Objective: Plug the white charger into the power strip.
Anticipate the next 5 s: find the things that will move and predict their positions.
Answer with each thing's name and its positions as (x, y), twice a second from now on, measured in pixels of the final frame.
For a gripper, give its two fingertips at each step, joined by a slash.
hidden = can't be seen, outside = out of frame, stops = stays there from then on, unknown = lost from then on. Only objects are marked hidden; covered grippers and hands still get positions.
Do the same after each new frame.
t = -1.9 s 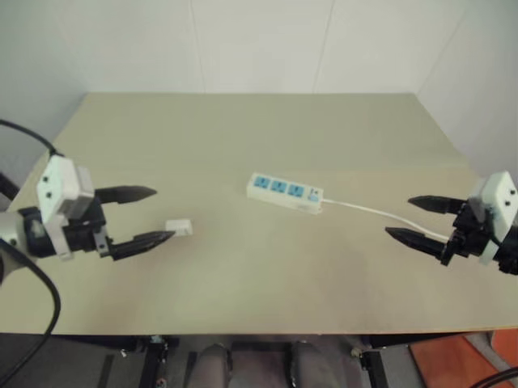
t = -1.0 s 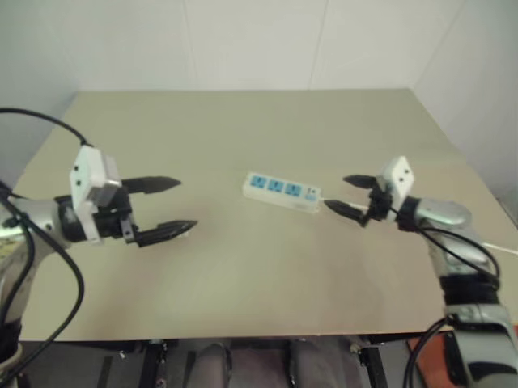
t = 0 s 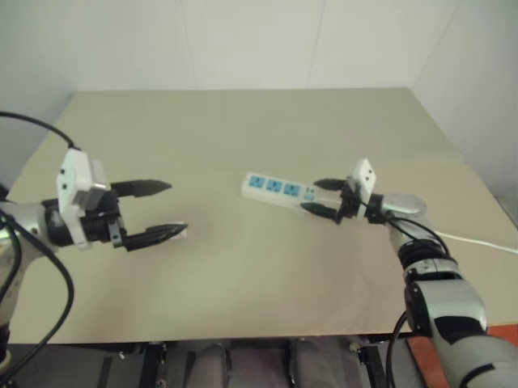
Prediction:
white power strip with blue sockets: (282, 192) (282, 192) (278, 191) (265, 208) (264, 227) (264, 230) stops
left gripper: (172, 186)/(188, 226) (172, 185)/(189, 224) (176, 185)/(192, 225) (184, 186)/(199, 225) (190, 186)/(204, 226) (193, 188)/(206, 227) stops
right gripper: (313, 183)/(299, 205) (323, 193)/(310, 215) (325, 202)/(320, 209) (314, 223)/(312, 228) (316, 233)/(315, 248) (321, 225)/(311, 251) (309, 224)/(295, 250) (295, 225)/(278, 251) (294, 227)/(277, 252) stops

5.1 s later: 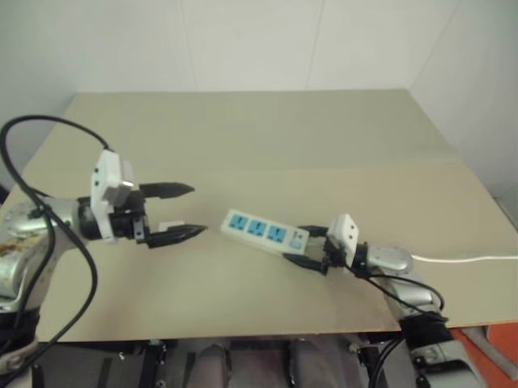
white power strip with blue sockets: (265, 234) (276, 241) (255, 256) (252, 264) (251, 266) (250, 267) (248, 267) (248, 267) (248, 267) (242, 261) (241, 262)
white charger: (174, 229) (174, 229) (174, 229) (171, 231) (171, 231) (171, 231) (177, 229) (197, 220) (230, 204) (254, 211) (258, 237)
left gripper: (195, 189)/(207, 227) (180, 187)/(192, 224) (163, 172)/(168, 209) (169, 192)/(165, 225) (173, 201)/(168, 232) (173, 215)/(167, 243) (183, 226)/(179, 250) (203, 213)/(203, 233) (237, 196)/(238, 210) (264, 199)/(267, 214) (269, 225)/(271, 240)
right gripper: (296, 227)/(282, 255) (307, 227)/(299, 258) (286, 240)/(280, 273) (281, 245)/(279, 279) (281, 246)/(279, 280) (280, 248)/(277, 282) (278, 250)/(274, 283) (278, 250)/(274, 283) (278, 250)/(274, 284) (272, 244)/(268, 277) (271, 244)/(267, 277)

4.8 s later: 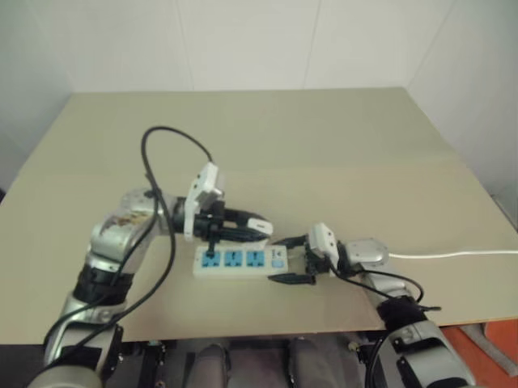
white power strip with blue sockets: (241, 262) (241, 262) (241, 262) (241, 262) (241, 262) (239, 263) (238, 264) (239, 264) (240, 263) (246, 258) (250, 254)
white charger: (257, 234) (261, 242) (262, 247) (261, 252) (258, 256) (253, 259) (251, 260) (253, 260) (255, 259) (262, 253) (264, 249)
left gripper: (269, 221)/(270, 237) (270, 230)/(271, 246) (271, 236)/(272, 250) (270, 242)/(272, 256) (268, 246)/(269, 261) (261, 250)/(263, 265) (258, 251)/(260, 266) (250, 250)/(251, 275) (243, 244)/(245, 278) (221, 223)/(225, 261) (184, 220)/(186, 259)
right gripper: (271, 244)/(267, 277) (271, 244)/(268, 277) (272, 245)/(269, 277) (272, 245)/(268, 278) (271, 245)/(267, 279) (269, 246)/(265, 279) (267, 247)/(264, 280) (269, 247)/(265, 279) (271, 246)/(267, 279) (281, 238)/(280, 271) (342, 224)/(337, 258)

